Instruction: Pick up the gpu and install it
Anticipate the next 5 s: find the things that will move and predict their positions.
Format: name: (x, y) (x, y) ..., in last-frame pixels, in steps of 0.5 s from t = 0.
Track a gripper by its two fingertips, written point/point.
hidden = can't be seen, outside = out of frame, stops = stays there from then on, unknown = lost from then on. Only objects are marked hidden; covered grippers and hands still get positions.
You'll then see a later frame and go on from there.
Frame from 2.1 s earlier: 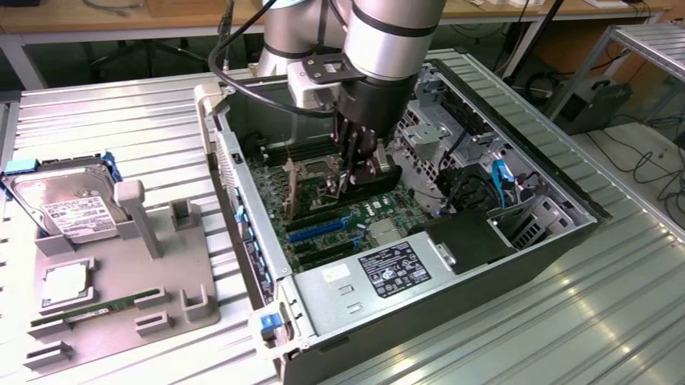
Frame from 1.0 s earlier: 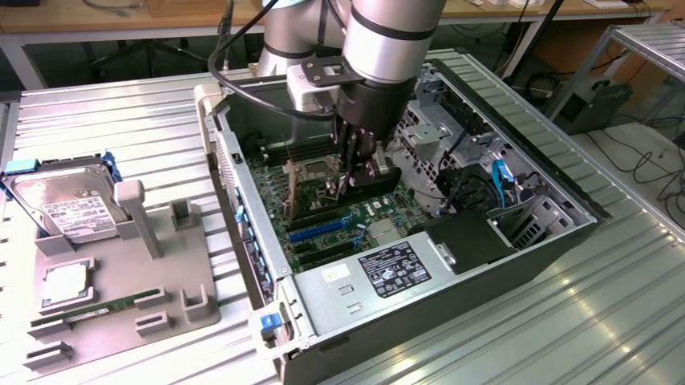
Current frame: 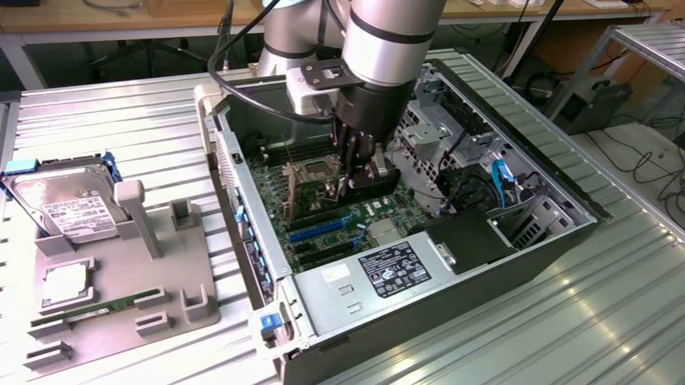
black graphics card: (345, 191) (345, 193) (344, 194) (344, 194) (342, 195) (340, 197) (337, 198) (335, 199) (333, 201) (330, 204) (328, 206)
gripper: (345, 182)/(350, 191) (345, 182)/(350, 192) (345, 184)/(349, 194) (344, 185)/(348, 195) (343, 186)/(348, 195) (341, 186)/(346, 196) (338, 188)/(342, 198) (334, 190)/(339, 200) (332, 193)/(337, 202) (330, 196)/(334, 206) (327, 200)/(331, 210)

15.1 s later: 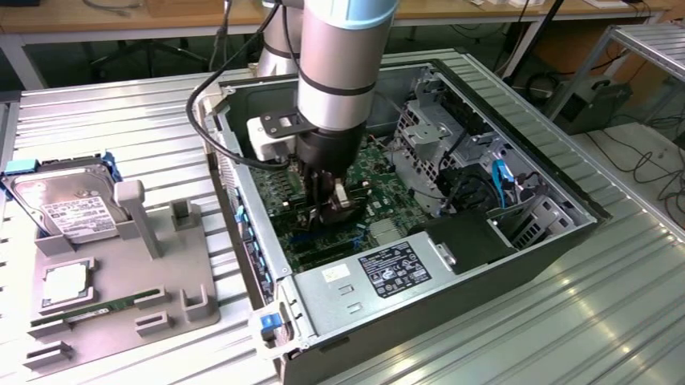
gripper: (313, 206)/(323, 225) (314, 196)/(324, 215) (318, 195)/(326, 210) (331, 198)/(332, 200) (338, 197)/(338, 197) (338, 197)/(338, 197) (332, 199)/(332, 199) (320, 204)/(320, 204) (314, 207)/(314, 207) stops

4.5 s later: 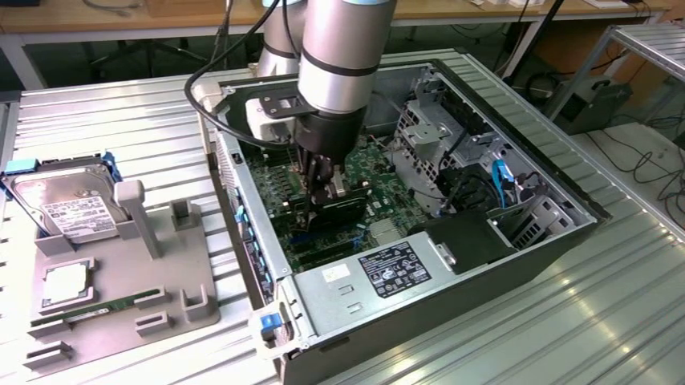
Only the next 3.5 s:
gripper: (312, 209)/(312, 209) (312, 209)/(312, 209) (312, 208)/(312, 209) (317, 204)/(317, 204) (328, 198)/(328, 199) stops

